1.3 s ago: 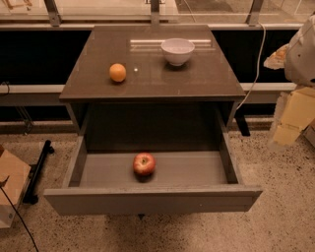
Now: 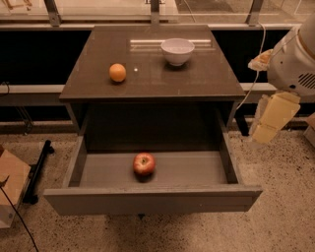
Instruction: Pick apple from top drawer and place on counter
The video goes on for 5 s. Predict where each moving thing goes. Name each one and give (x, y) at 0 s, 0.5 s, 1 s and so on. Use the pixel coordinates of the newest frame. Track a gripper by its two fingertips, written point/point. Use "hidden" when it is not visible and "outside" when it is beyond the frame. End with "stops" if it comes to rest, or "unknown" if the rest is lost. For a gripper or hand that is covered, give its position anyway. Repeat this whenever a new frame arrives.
robot gripper: (256, 143)/(249, 65) (231, 148)/(230, 72) (207, 149)/(209, 77) (195, 150)/(197, 82) (183, 153)/(186, 89) (172, 161)/(176, 100) (161, 164)/(171, 109) (155, 166)/(166, 112) (143, 171)/(156, 120) (136, 174)/(150, 128) (132, 176)/(146, 137)

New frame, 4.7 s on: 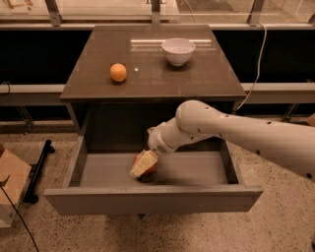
red apple: (144, 164) (144, 164) (146, 161) (151, 153) (159, 136) (168, 116) (178, 89) (187, 74) (190, 69) stops
robot gripper: (133, 175)/(148, 130) (132, 176)/(145, 142) (135, 174)/(143, 149) (140, 166)/(146, 147) (149, 151)/(155, 129) (158, 133)/(164, 108) (167, 105)/(174, 80) (175, 87)/(181, 65) (177, 80)/(184, 61) (176, 79)/(183, 62) (174, 79)/(182, 62)

